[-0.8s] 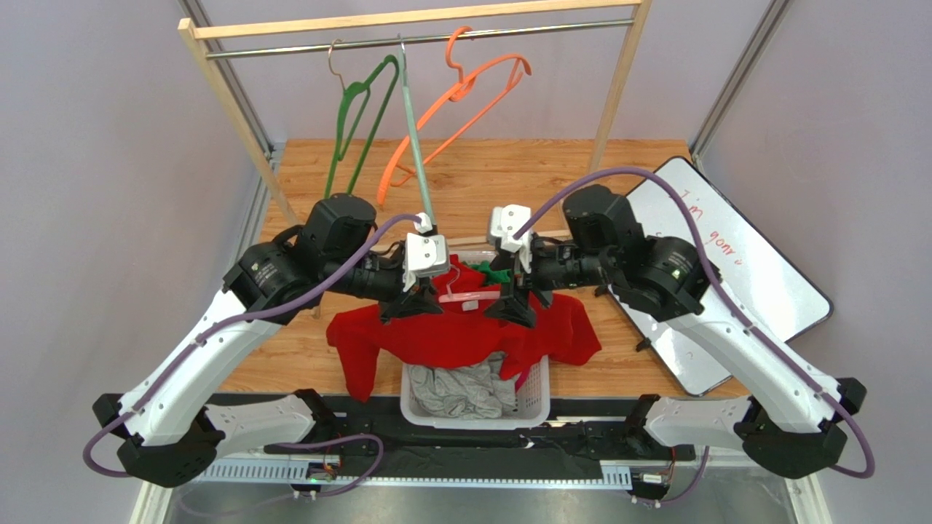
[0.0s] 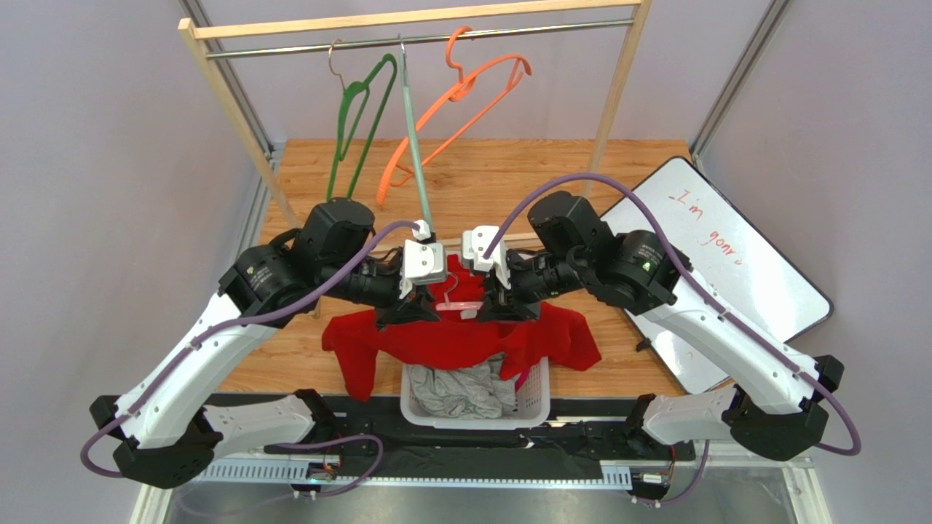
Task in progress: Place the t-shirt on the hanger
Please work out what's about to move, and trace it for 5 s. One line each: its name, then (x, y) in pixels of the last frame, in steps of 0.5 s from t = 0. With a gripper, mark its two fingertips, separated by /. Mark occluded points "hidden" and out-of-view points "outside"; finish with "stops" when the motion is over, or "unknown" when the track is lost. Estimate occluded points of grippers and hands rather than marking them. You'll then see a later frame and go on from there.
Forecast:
red t-shirt: (460, 332) (464, 333) (500, 321) (568, 282) (631, 231) (685, 214) (714, 246) (639, 254) (601, 217) (570, 164) (572, 151)
pink hanger: (457, 307) (469, 309) (518, 295) (622, 237) (708, 159) (787, 158) (802, 201) (656, 189) (605, 129) (586, 79) (591, 62)
robot's left gripper: (440, 314)/(441, 317) (415, 306)/(417, 321) (394, 294)/(404, 330) (408, 272)/(419, 309) (414, 263)/(425, 301) (446, 266)/(451, 308) (458, 262)/(461, 303) (448, 264)/(453, 306) (437, 263)/(443, 306) (431, 258)/(440, 301) (429, 255)/(439, 297)
robot's right gripper: (478, 313)/(478, 311) (499, 319)/(499, 318) (537, 316)/(537, 315) (645, 252)/(646, 252) (727, 189)/(728, 189) (791, 188)/(793, 187) (807, 238)/(809, 237) (668, 213)/(669, 212) (619, 151)/(620, 151) (600, 104)/(601, 104) (603, 87)/(605, 87)

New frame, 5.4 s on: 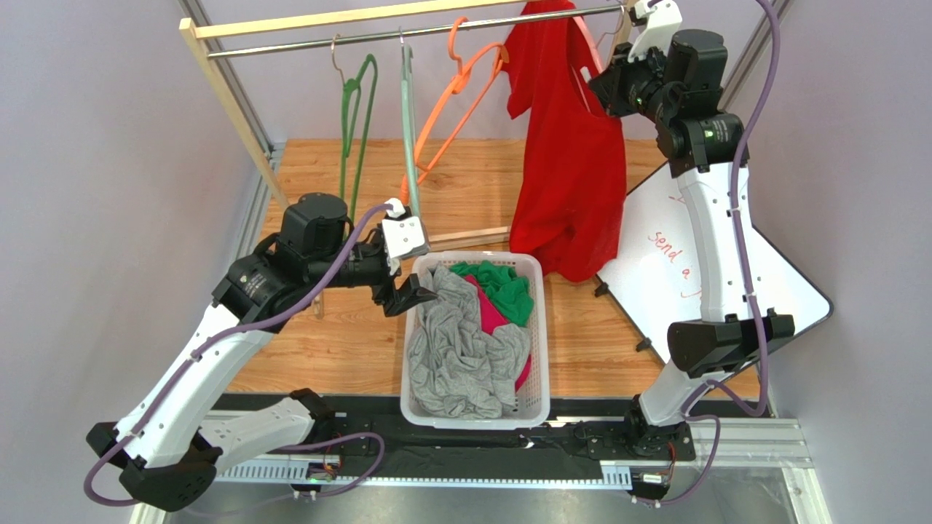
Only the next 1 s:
red t-shirt: (565, 146) (581, 166) (571, 166)
robot's left gripper: (426, 253)/(437, 294) (412, 256)/(428, 302) (340, 216)/(377, 258)
robot's right gripper: (599, 82)/(600, 81) (592, 106)/(640, 93) (624, 157)/(682, 138)

